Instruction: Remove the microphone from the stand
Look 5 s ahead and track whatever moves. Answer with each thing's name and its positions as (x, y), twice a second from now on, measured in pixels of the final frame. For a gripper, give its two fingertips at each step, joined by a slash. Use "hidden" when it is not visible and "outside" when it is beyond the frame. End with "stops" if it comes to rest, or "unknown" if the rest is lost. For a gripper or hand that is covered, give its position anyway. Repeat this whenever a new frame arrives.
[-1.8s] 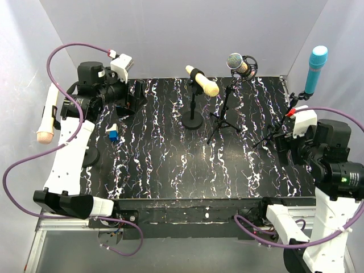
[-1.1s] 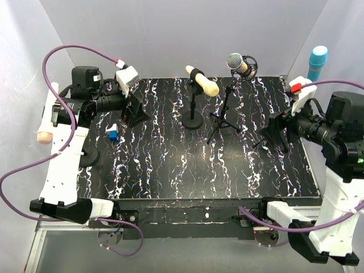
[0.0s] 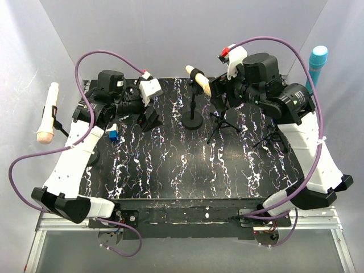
yellow microphone: (203, 81) (203, 81) (203, 81) (200, 84) (191, 98) (186, 108) (183, 112) stops
black round-base mic stand: (193, 105) (193, 105) (193, 105) (192, 105) (186, 117) (182, 128) (180, 133) (178, 136) (179, 141) stops
robot's left gripper: (154, 102)/(164, 123) (151, 103)/(162, 125) (154, 104)/(164, 126) (155, 105)/(165, 126) (160, 95)/(168, 119) (180, 92)/(182, 115) (198, 110)/(197, 119) (198, 109)/(197, 117) (196, 109)/(195, 117) stops
robot's right gripper: (211, 100)/(232, 88) (206, 95)/(226, 88) (201, 96)/(220, 89) (200, 96)/(211, 91) (202, 112)/(209, 103) (197, 120)/(201, 109) (197, 120)/(202, 107) (203, 141)/(209, 125) (190, 132)/(194, 114) (183, 129)/(185, 114) (184, 128)/(185, 116)

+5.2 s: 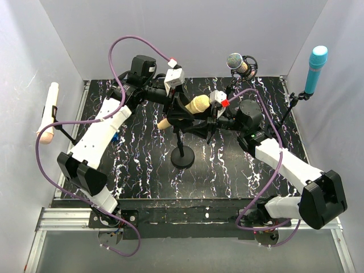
yellow microphone: (185, 112) (183, 109) (182, 109) (181, 109) (180, 111) (180, 109) (182, 104) (178, 110) stops
robot's left gripper: (196, 109)/(194, 116) (194, 106)/(193, 113) (194, 107)/(193, 114) (192, 106)/(192, 113) (191, 108)/(190, 114) (190, 108)/(190, 115) (196, 92)/(195, 99) (186, 107)/(187, 115) (186, 106)/(186, 114) stops
robot's right gripper: (185, 129)/(186, 117) (183, 135)/(186, 120) (182, 131)/(186, 115) (180, 133)/(183, 117) (179, 133)/(182, 117) (178, 131)/(180, 121) (180, 121)/(183, 110) (178, 132)/(179, 121) (178, 137)/(179, 122) (175, 131)/(176, 114) (175, 130)/(175, 117)

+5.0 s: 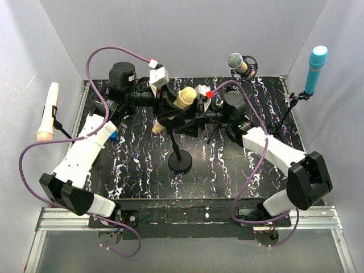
yellow microphone: (175, 110) (176, 106) (181, 66) (157, 72) (135, 131) (124, 163) (123, 169) stops
robot's left gripper: (184, 104)/(185, 112) (185, 101)/(186, 109) (188, 59)/(190, 69) (156, 59)/(163, 64) (134, 127)/(141, 128) (124, 162)/(130, 165) (117, 152)/(135, 160) (85, 48)/(114, 63) (114, 42)/(137, 53) (125, 124)/(143, 135) (125, 132)/(142, 142)
robot's right gripper: (175, 129)/(175, 118) (176, 128)/(176, 121) (176, 127)/(177, 118) (183, 137)/(186, 121) (189, 136)/(195, 118) (201, 133)/(208, 113) (203, 133)/(211, 112) (203, 128)/(212, 109) (204, 133)/(212, 113) (190, 127)/(196, 108) (180, 131)/(184, 113)

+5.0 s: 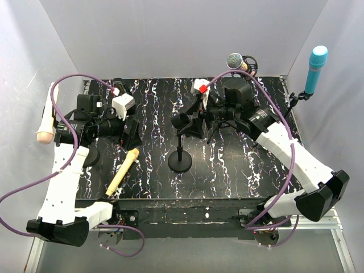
black round-base mic stand: (181, 145) (177, 138) (166, 107) (165, 96) (167, 94) stops
glittery microphone with silver mesh head: (241, 65) (241, 65) (241, 65) (241, 65) (241, 65) (241, 65) (241, 65) (241, 65) (241, 67) (222, 67) hidden
black tripod stand with shock mount: (229, 102) (229, 102) (229, 102) (229, 102) (229, 102) (229, 102) (229, 102) (229, 102) (229, 103) (222, 102) (207, 107)
robot's left gripper: (125, 132)/(142, 142) (123, 133)/(141, 143) (122, 136)/(140, 146) (123, 138)/(141, 147) (126, 137)/(143, 145) (133, 135)/(148, 144) (137, 129)/(150, 138) (141, 112)/(153, 123) (143, 108)/(155, 120) (146, 103)/(157, 116) (151, 101)/(161, 115)
robot's right gripper: (180, 131)/(184, 113) (171, 121)/(174, 113) (158, 88)/(164, 80) (154, 78)/(164, 67) (154, 75)/(165, 61) (181, 65)/(195, 43) (228, 67)/(246, 50) (231, 74)/(243, 55) (230, 73)/(237, 60) (216, 68)/(222, 59) (213, 64)/(221, 55)

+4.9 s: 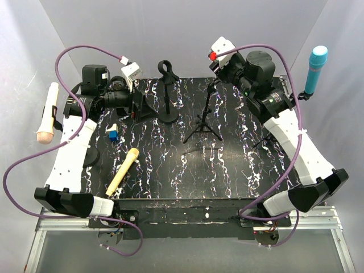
glittery microphone with silver mesh head: hidden hidden (208, 92) (214, 85) (215, 81) (213, 83) (212, 79) (205, 67) (179, 54) (170, 79) (169, 78)
black tripod stand with shock mount: (209, 104) (203, 118) (202, 121) (204, 119) stops
robot's left gripper: (149, 101)/(160, 115) (159, 102)/(167, 116) (183, 88)/(189, 105) (202, 84)/(209, 101) (204, 72)/(215, 90) (207, 70)/(217, 86) (211, 73)/(216, 83) (207, 62)/(213, 73) (173, 35)/(184, 52) (172, 66)/(179, 82) (174, 64)/(182, 80)
robot's right gripper: (215, 62)/(223, 54) (204, 84)/(211, 76) (197, 104)/(209, 85) (215, 99)/(228, 81) (216, 98)/(227, 79) (212, 95)/(223, 76) (209, 95)/(219, 77) (211, 94)/(221, 77) (210, 96)/(220, 77) (201, 97)/(209, 73) (168, 99)/(174, 79)

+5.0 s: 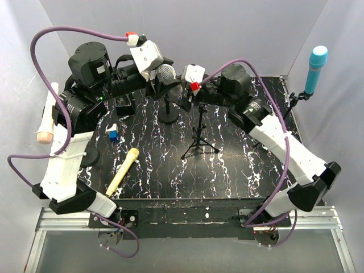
yellow microphone: (123, 171) (123, 171) (123, 171) (123, 171) (123, 171) (123, 171) (123, 171) (123, 171) (122, 171) (114, 167) (104, 162)
glittery microphone with silver mesh head: (169, 78) (170, 67) (173, 69) (163, 77) (142, 118) (130, 166) (138, 173) (138, 175) (135, 172) (128, 171) (124, 171)
robot's left gripper: (174, 64)/(182, 79) (168, 51)/(186, 78) (175, 54)/(189, 73) (173, 54)/(180, 62) (141, 104)/(147, 113) (140, 157)/(145, 162) (144, 162)/(150, 165) (142, 161)/(152, 167) (145, 161)/(150, 165) (131, 157)/(136, 162) (139, 136)/(151, 146)
robot's right gripper: (167, 97)/(173, 79) (168, 85)/(172, 76) (168, 87)/(173, 79) (168, 92)/(179, 73) (202, 109)/(215, 89) (201, 106)/(214, 87) (201, 108)/(213, 88) (200, 108)/(212, 89) (200, 108)/(212, 89) (200, 109)/(212, 89) (214, 91)/(231, 72)

